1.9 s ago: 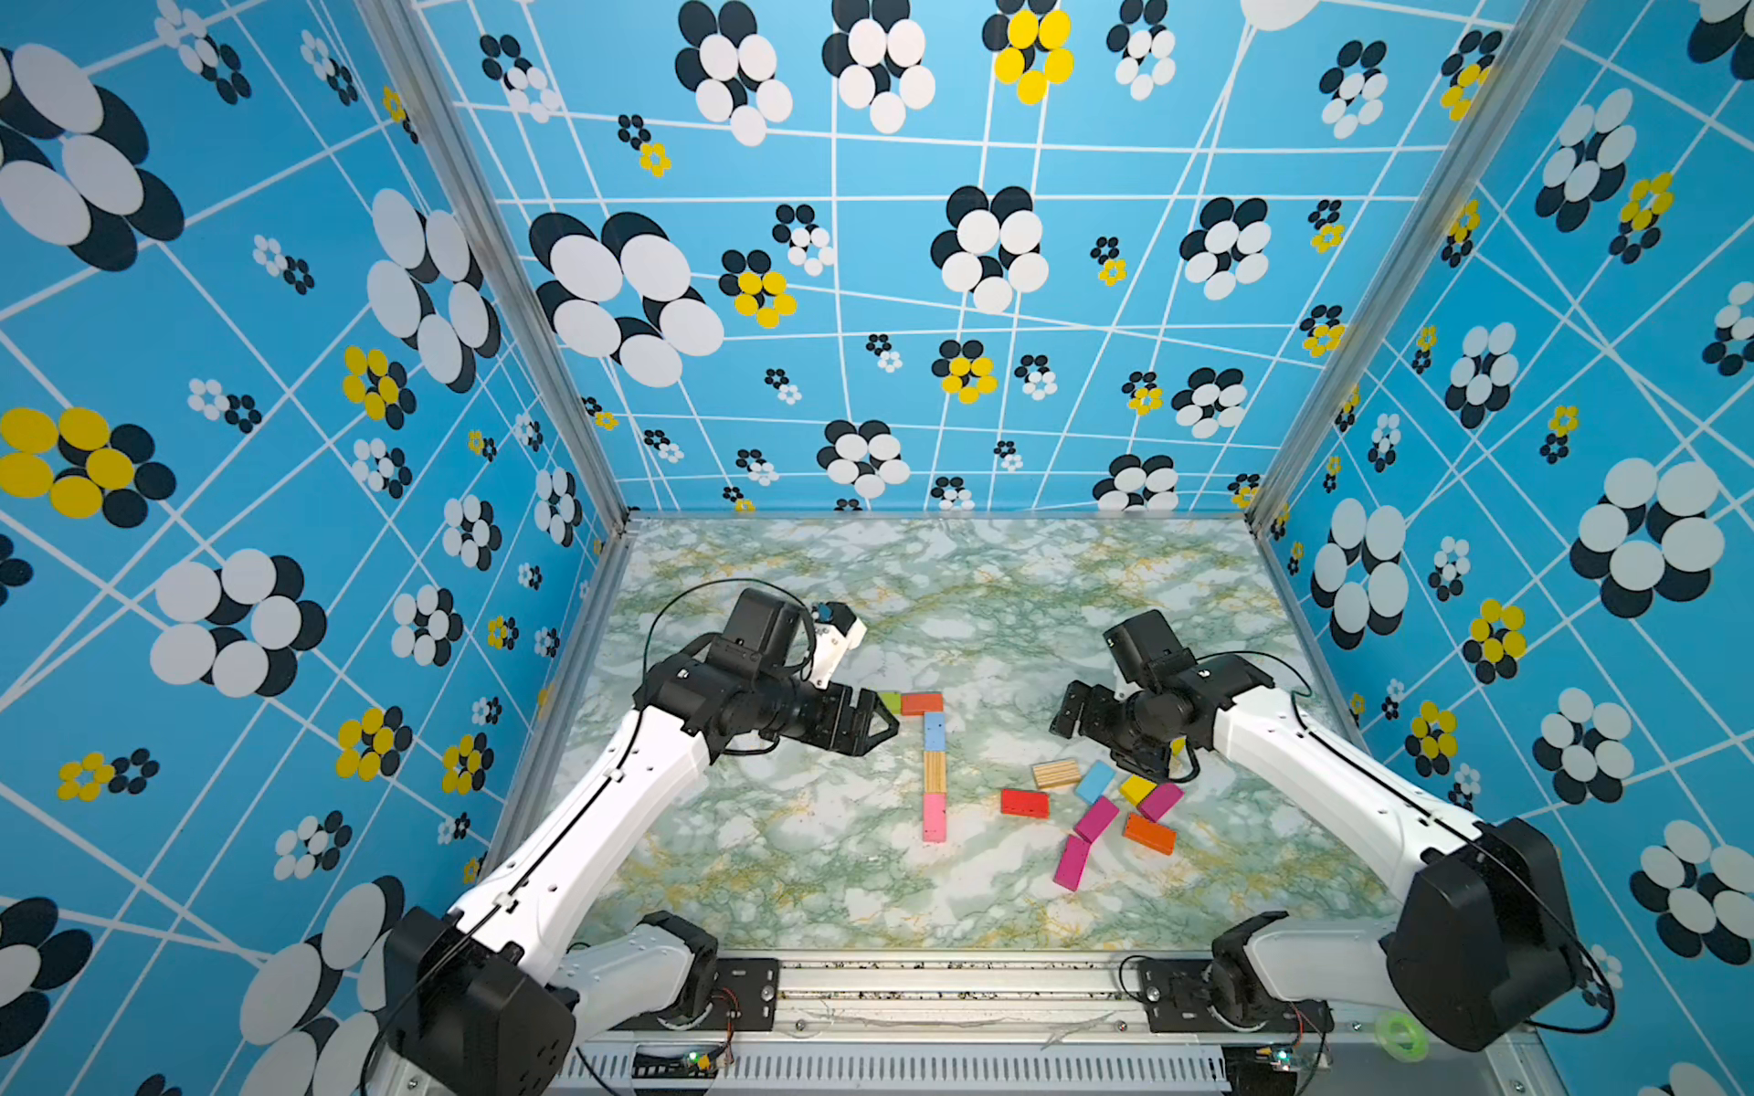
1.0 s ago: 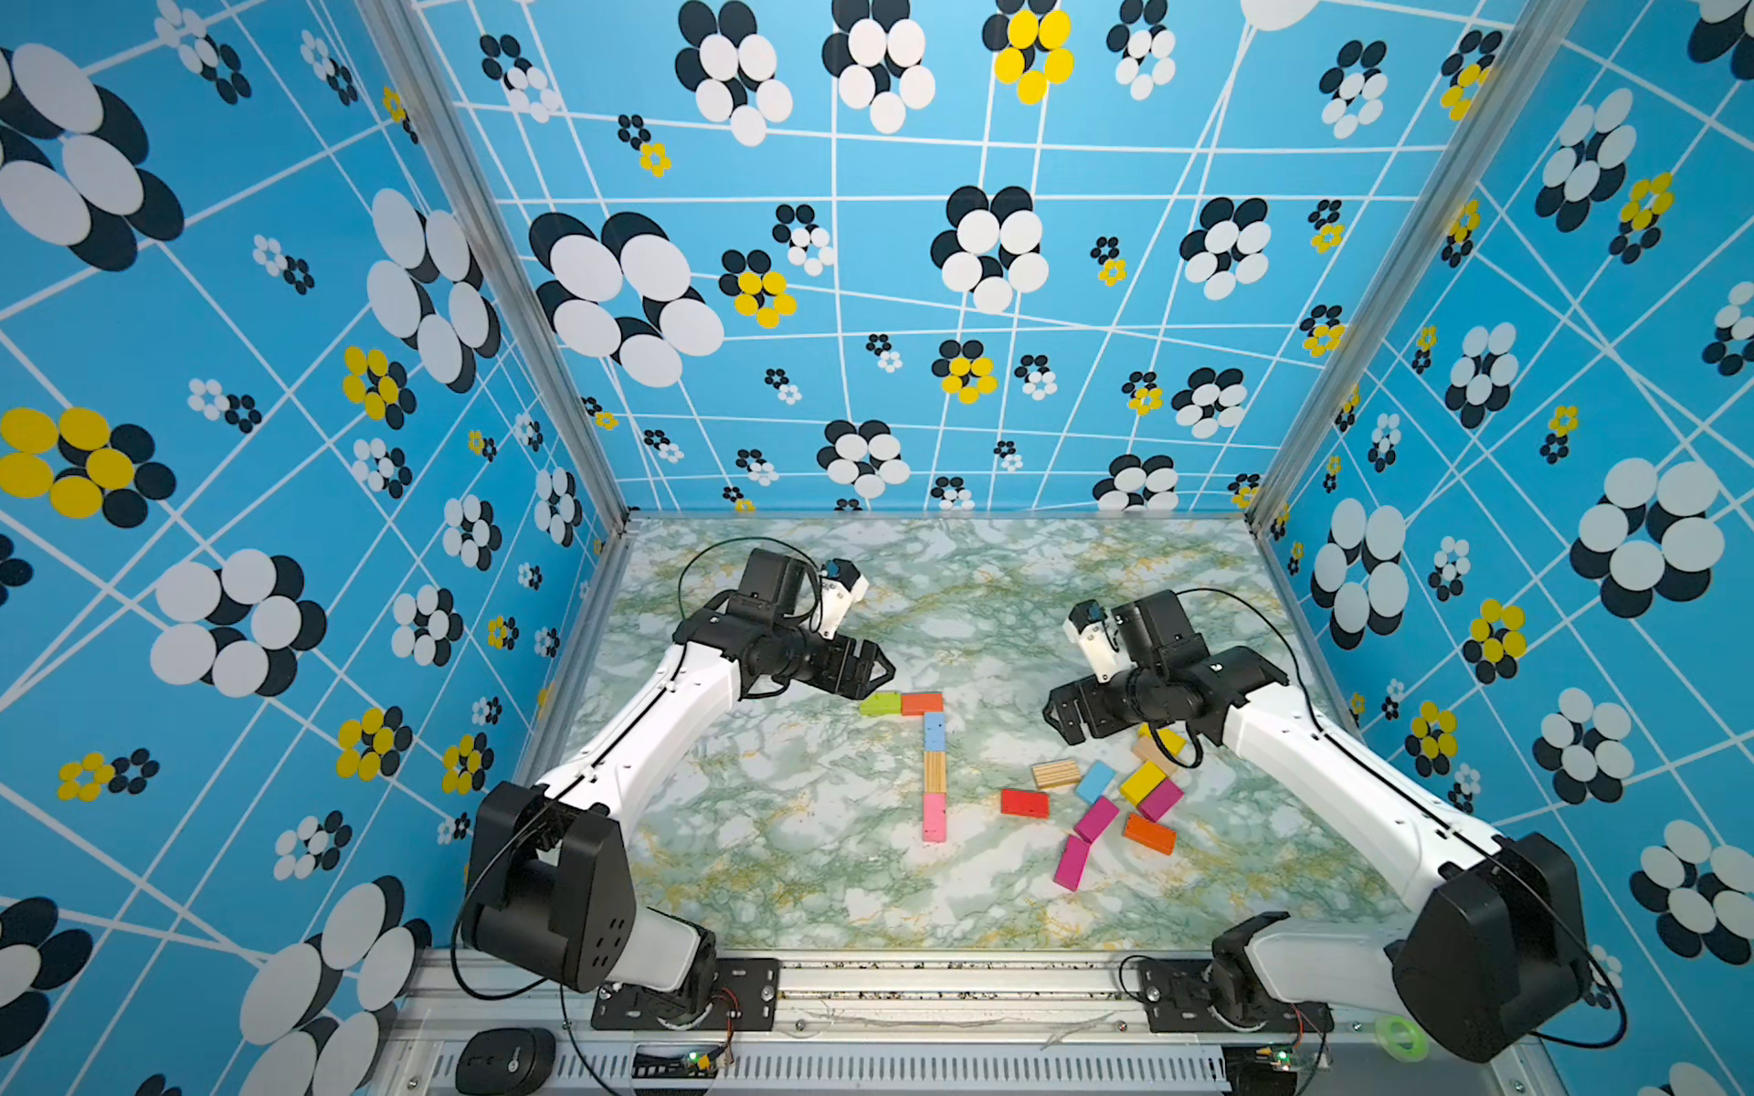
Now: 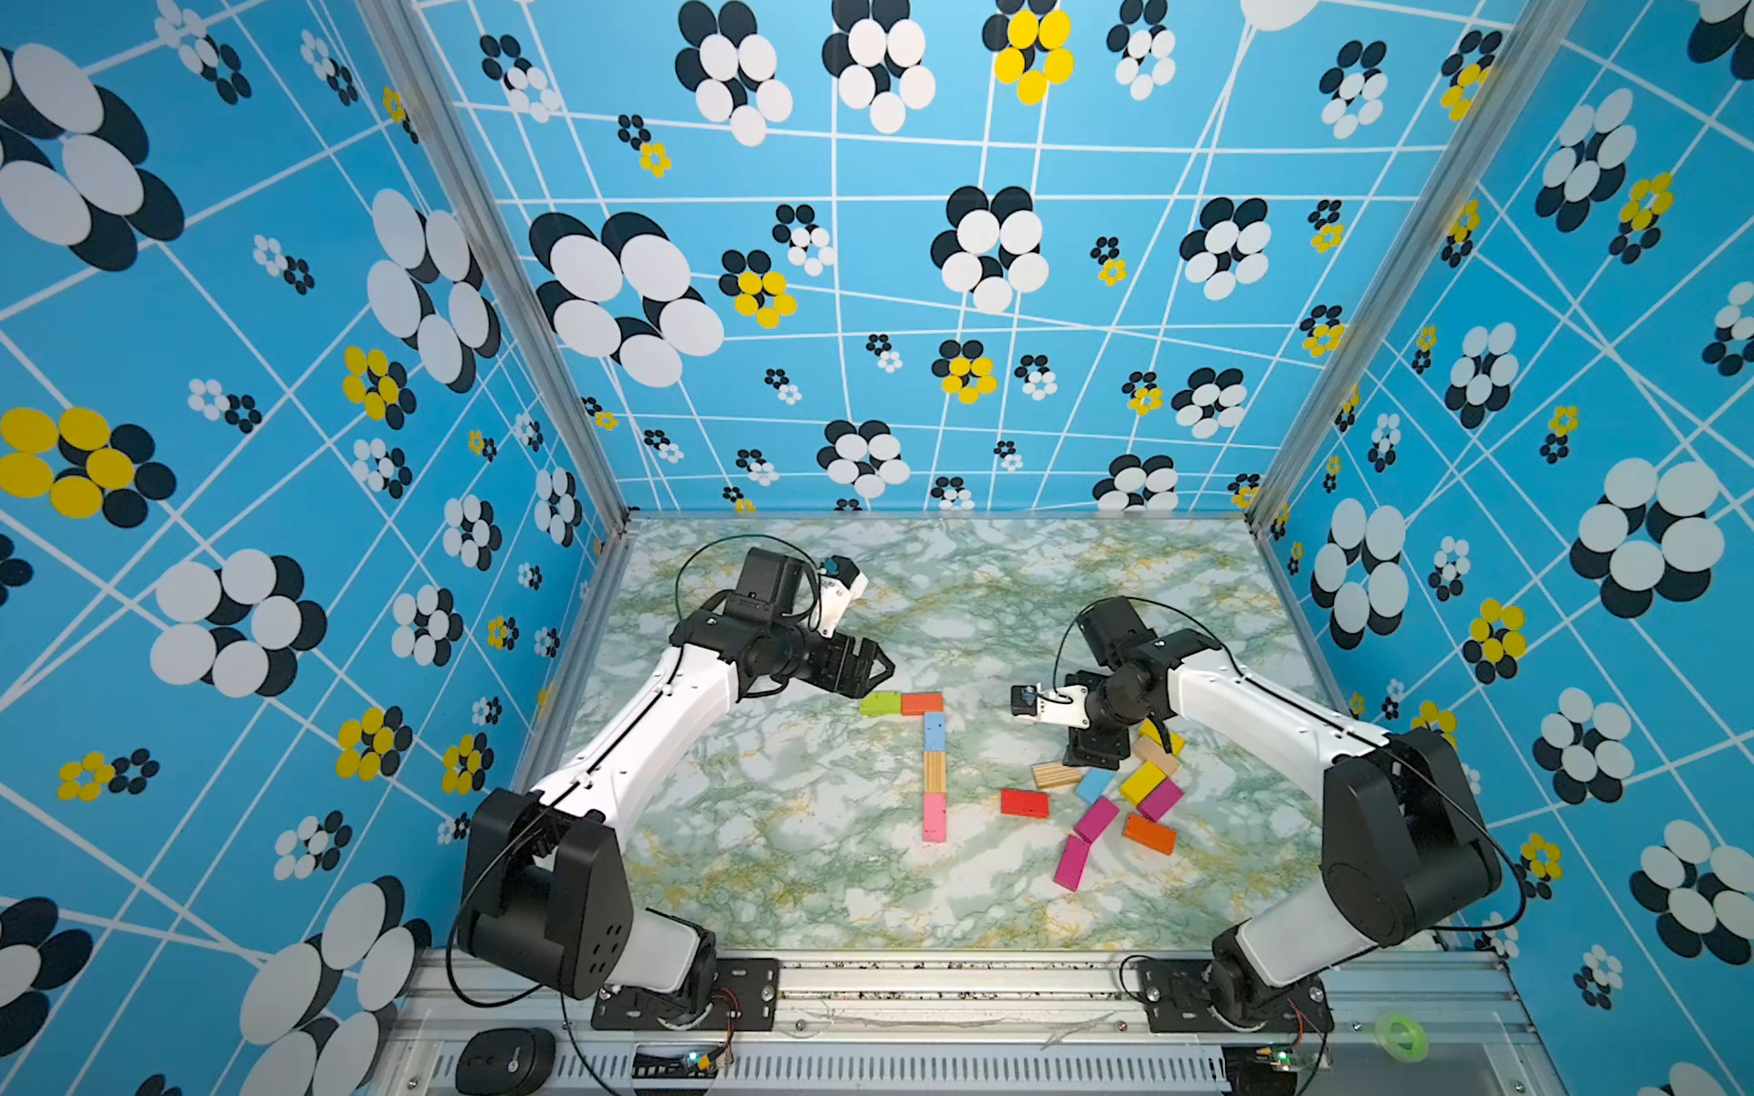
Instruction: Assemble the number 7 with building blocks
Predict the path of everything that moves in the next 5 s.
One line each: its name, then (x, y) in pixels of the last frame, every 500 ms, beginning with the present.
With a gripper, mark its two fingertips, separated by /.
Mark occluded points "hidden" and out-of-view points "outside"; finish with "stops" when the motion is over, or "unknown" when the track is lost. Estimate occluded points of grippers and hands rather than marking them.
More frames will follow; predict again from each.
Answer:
natural wood block: (1055, 773) (1055, 773) (1055, 772) (1048, 760) (1017, 713) (1000, 715) (992, 710) stops
robot's right gripper: (1066, 763)/(1065, 713) (1061, 789)/(1055, 740) (1057, 785)/(1053, 753) (1053, 774)/(1051, 756) (1015, 721)/(1012, 703) (1002, 724)/(1000, 707) (992, 716)/(991, 699) (985, 714)/(983, 695) (983, 723)/(983, 683) (1022, 746)/(1029, 699) (1027, 819)/(1027, 774)

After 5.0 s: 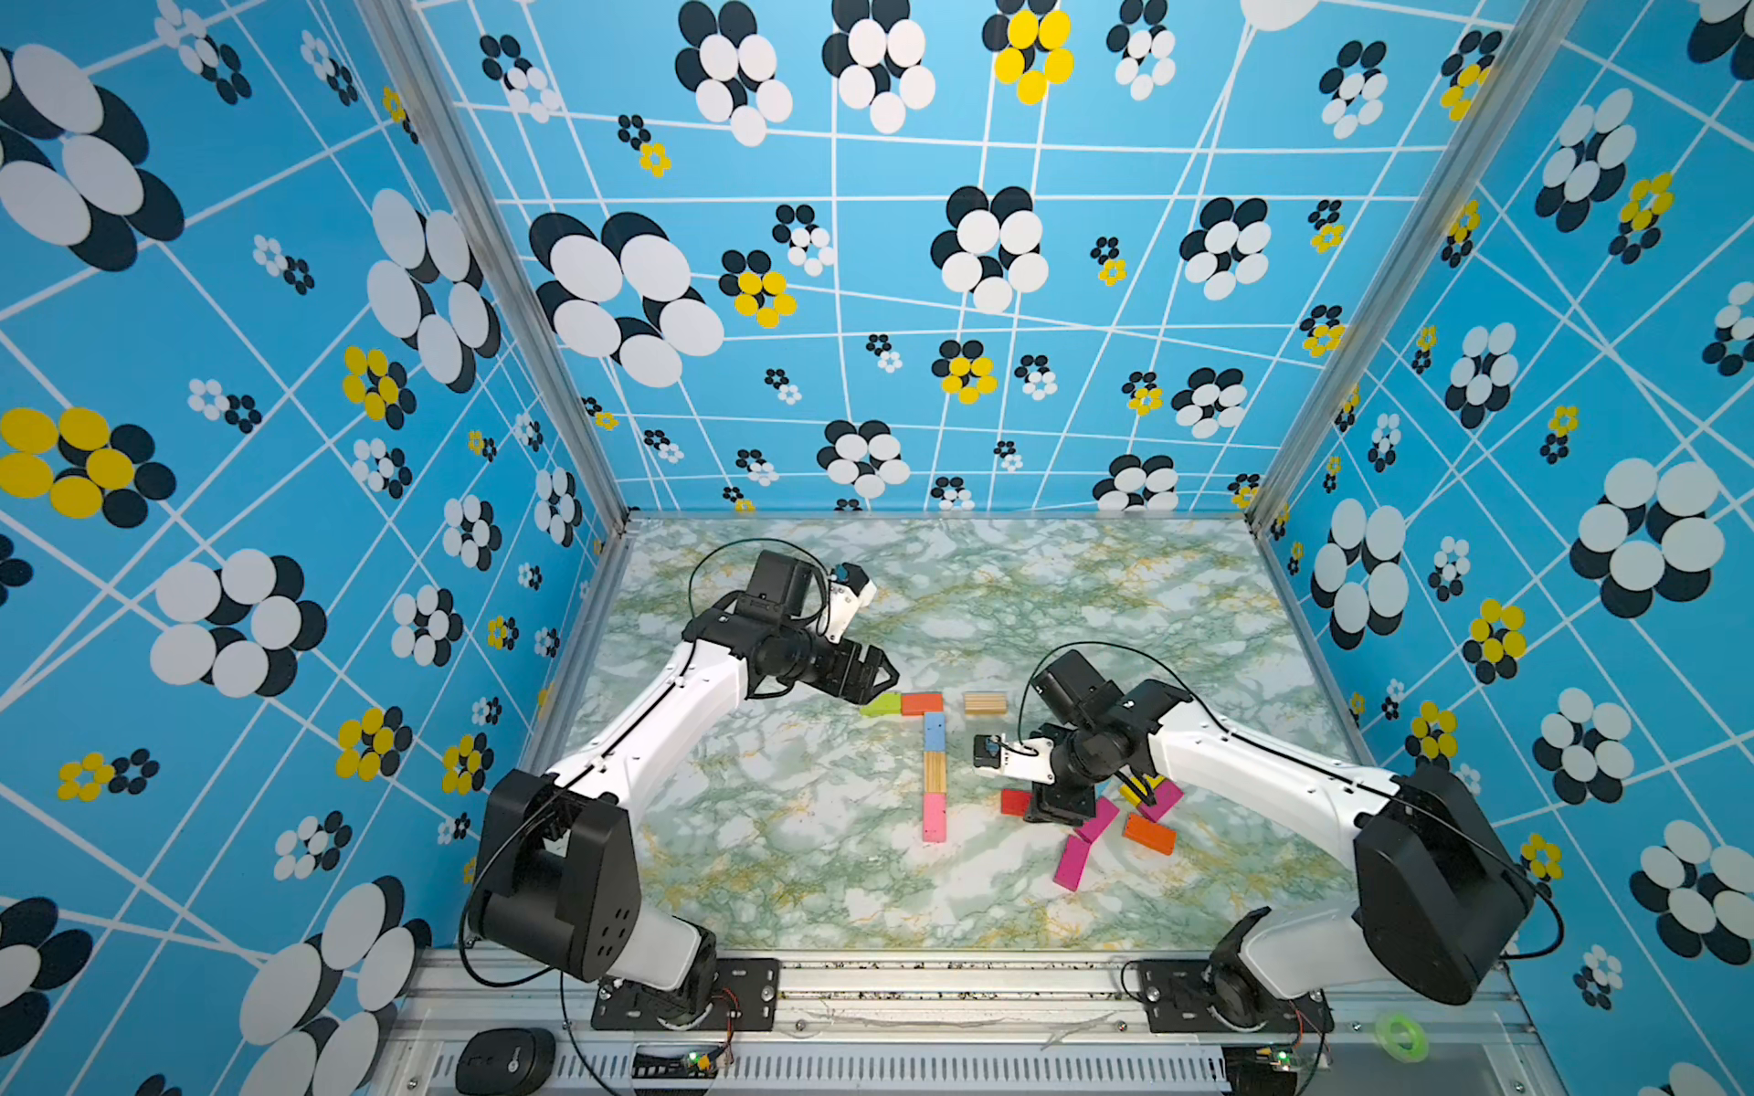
red block: (1025, 803) (1024, 804) (1022, 806) (1046, 721) (1051, 691) (1044, 697) (1036, 702) stops
robot's left gripper: (849, 660)/(896, 679) (868, 677)/(913, 700) (872, 679)/(916, 702) (880, 688)/(921, 721) (898, 704)/(924, 768) stops
robot's right gripper: (1027, 819)/(1027, 774) (1024, 832)/(1024, 792) (1019, 817)/(1019, 797) (1042, 746)/(1044, 727) (1057, 681)/(1058, 662) (1047, 706)/(1047, 688) (1034, 716)/(1033, 699) (1028, 713)/(1026, 696) stops

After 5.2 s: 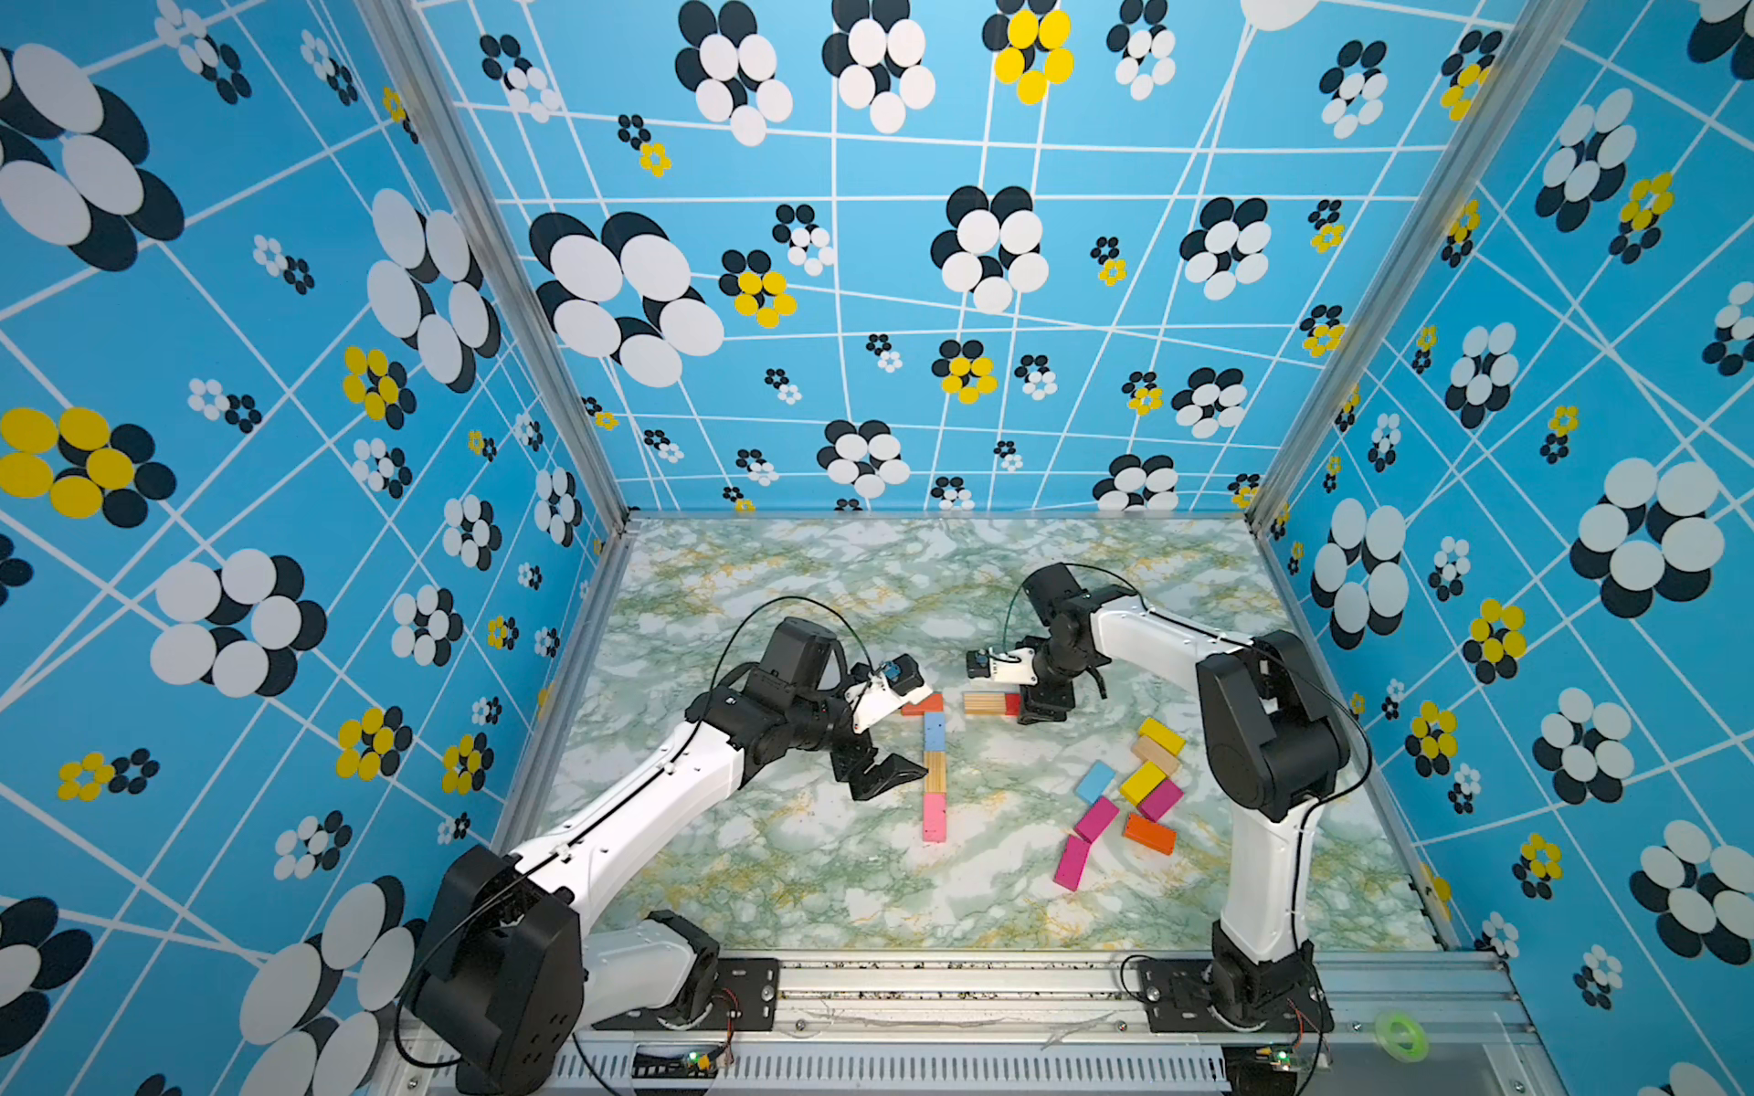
light blue block: (1096, 781) (1096, 781) (1096, 781) (1096, 781) (1096, 781) (1096, 781) (1072, 763) (1052, 749) stops
robot's right gripper: (1021, 722)/(1018, 680) (1031, 654)/(1070, 598) (1107, 682)/(1156, 700) (1081, 768)/(1118, 792) (1077, 772)/(1108, 792) (1078, 777)/(1104, 792) (1049, 756)/(1068, 762) (1043, 753)/(1061, 753) stops

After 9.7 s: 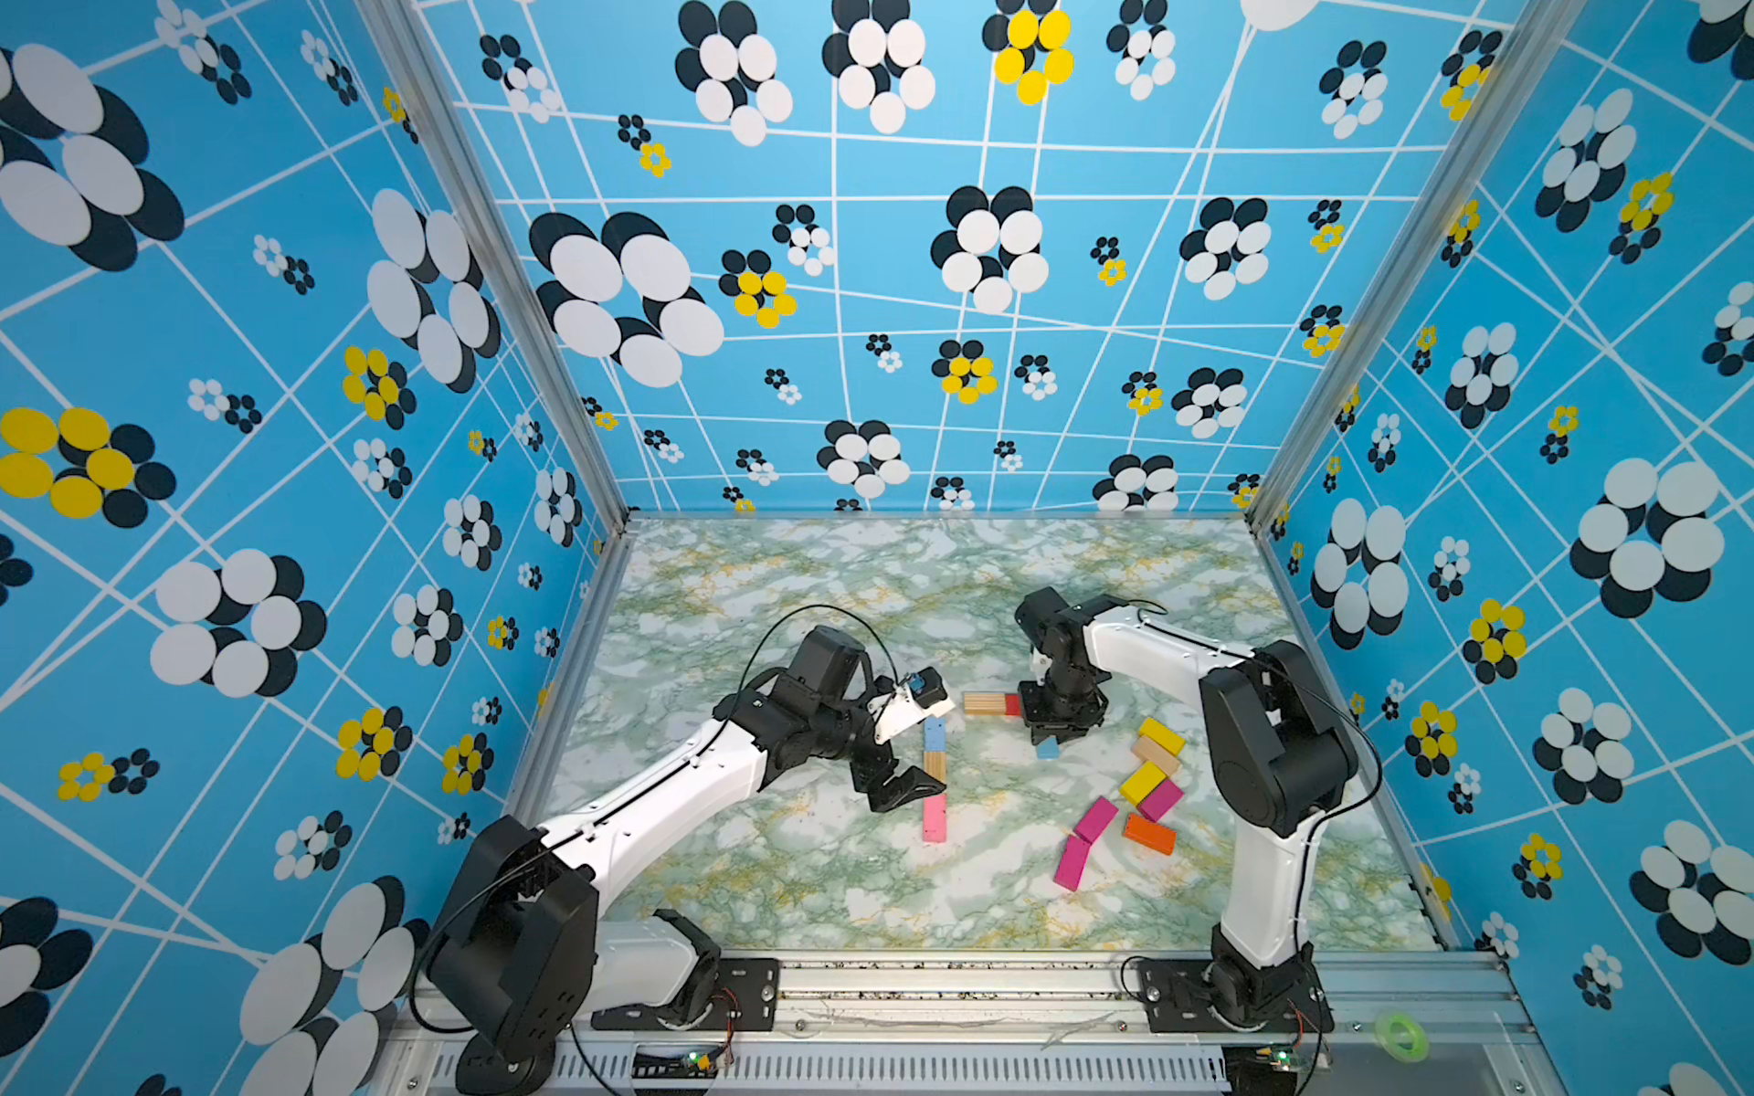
robot's left gripper: (923, 721)/(942, 788) (923, 722)/(943, 789) (925, 724)/(944, 792) (929, 726)/(946, 795) (929, 726)/(946, 795) (929, 726)/(946, 795) (908, 697)/(935, 761) (892, 675)/(926, 734) stops
robot's right gripper: (1035, 740)/(1053, 740) (1035, 740)/(1052, 740) (1035, 740)/(1052, 740) (1035, 740)/(1052, 740) (1030, 731)/(1047, 731) (1023, 731)/(1057, 731) (1025, 667)/(1076, 676) (1012, 672)/(1058, 686) (1005, 679)/(1050, 694) stops

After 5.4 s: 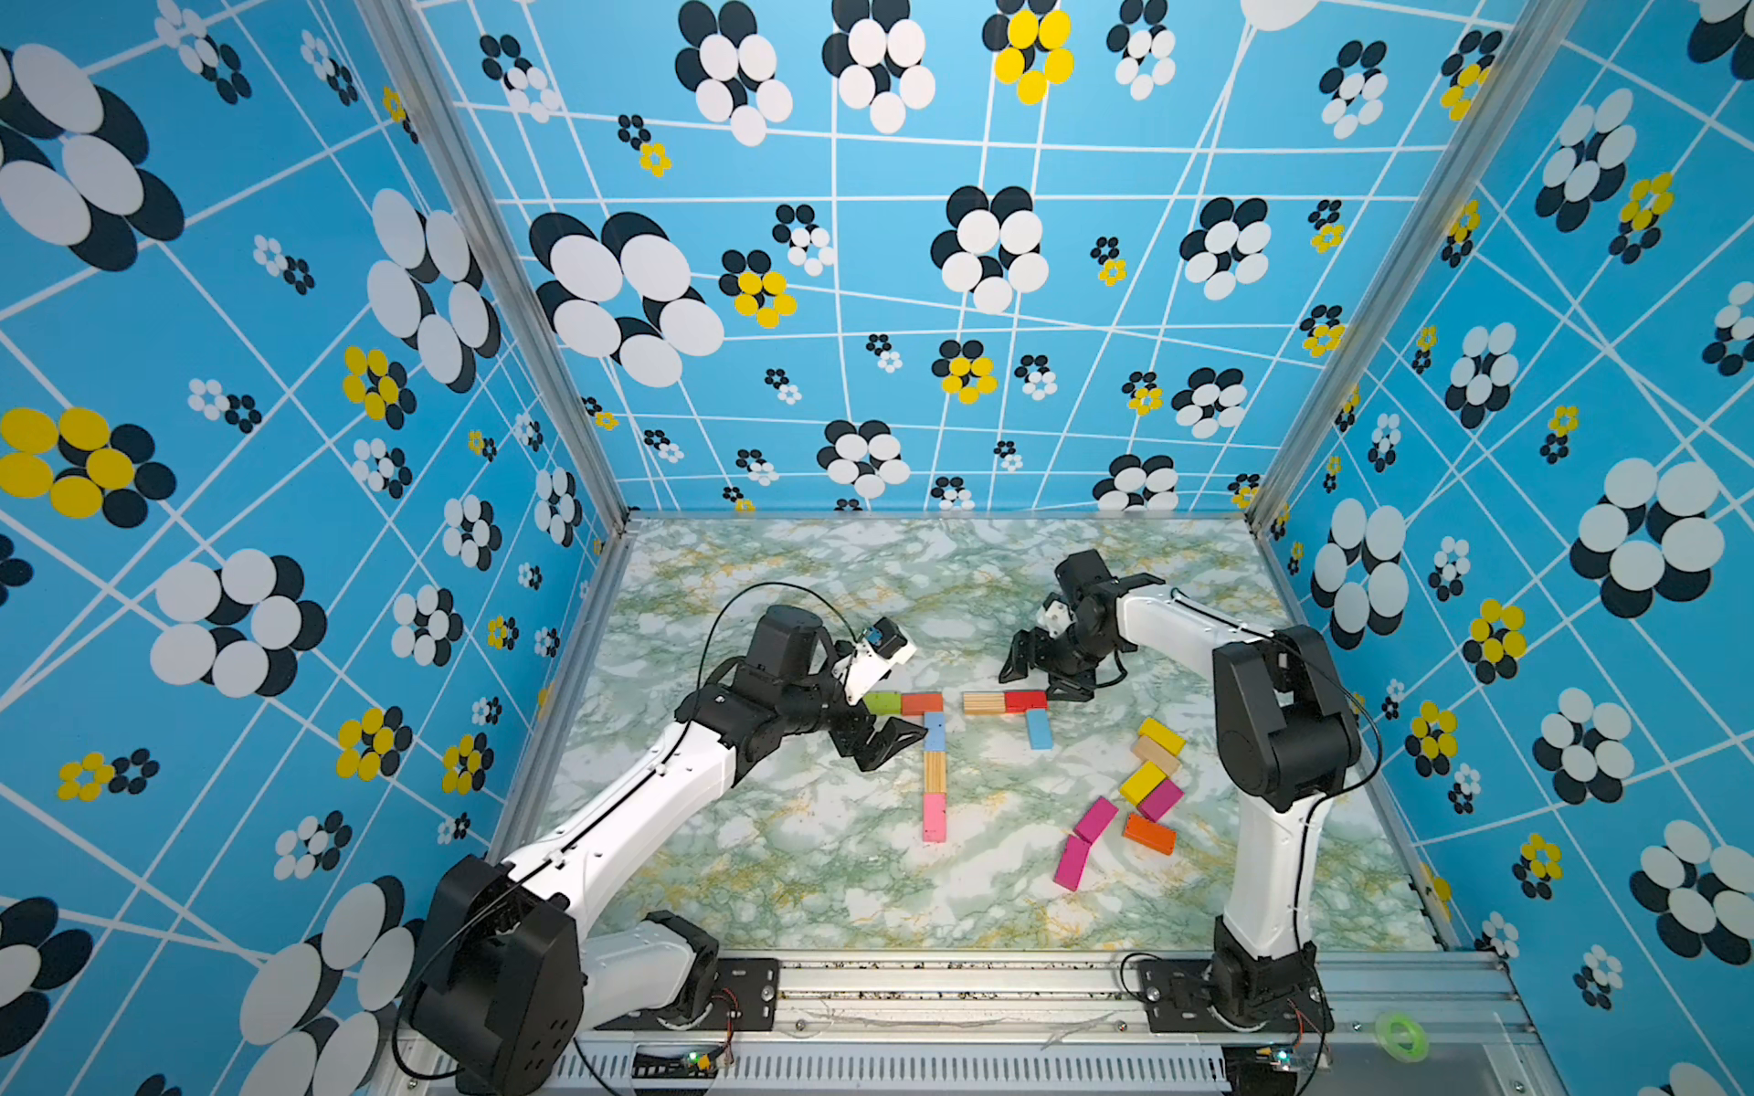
magenta block: (1096, 819) (1096, 819) (1096, 819) (1096, 819) (1096, 819) (1093, 812) (1084, 794) (1065, 785) (1051, 780) stops
robot's right gripper: (1001, 680)/(1044, 697) (999, 682)/(1042, 699) (1026, 665)/(1081, 681) (1070, 767)/(1129, 791) (1069, 799)/(1117, 826) (1069, 808)/(1106, 827) (1075, 799)/(1095, 806) (1044, 771)/(1063, 772) stops

